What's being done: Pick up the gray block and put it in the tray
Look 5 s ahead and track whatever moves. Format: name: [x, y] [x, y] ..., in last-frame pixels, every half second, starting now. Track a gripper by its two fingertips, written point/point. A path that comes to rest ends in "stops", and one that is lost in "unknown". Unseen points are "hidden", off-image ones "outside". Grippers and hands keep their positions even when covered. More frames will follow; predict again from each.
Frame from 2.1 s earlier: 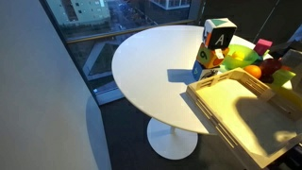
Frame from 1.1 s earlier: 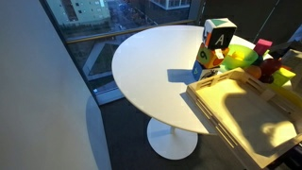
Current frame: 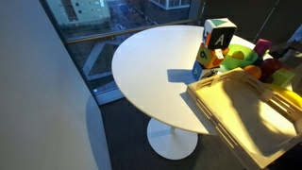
gripper: outside outside outside [297, 46]/[299, 54] [296, 46]/[298, 55] [295, 47]/[297, 56] [293, 49]/[294, 58] [289, 56]/[289, 62] [289, 57]/[288, 62] [293, 56]/[291, 61] [290, 60]/[288, 65]

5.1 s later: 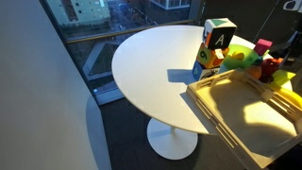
gray block: [294, 65] [291, 68] [292, 70] [292, 70] [288, 72] [282, 75] [272, 77] [263, 79] [253, 79] [246, 79] [240, 83]
gripper: [289, 60]/[287, 66] [288, 64]/[286, 70] [294, 65]/[290, 72] [295, 65]/[291, 71] [289, 66]/[285, 72] [280, 70]/[277, 77] [271, 72]/[268, 79] [260, 75]/[255, 81] [253, 75]/[246, 80] [245, 76]/[237, 79] [242, 79]/[233, 82]

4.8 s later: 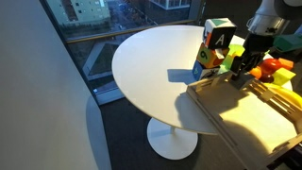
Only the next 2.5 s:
gray block: [241, 80] [239, 86] stops
gripper: [242, 78]/[234, 80] [245, 77]/[231, 81] [248, 76]/[234, 80] [263, 72]/[249, 78] [291, 63]/[277, 71] outside

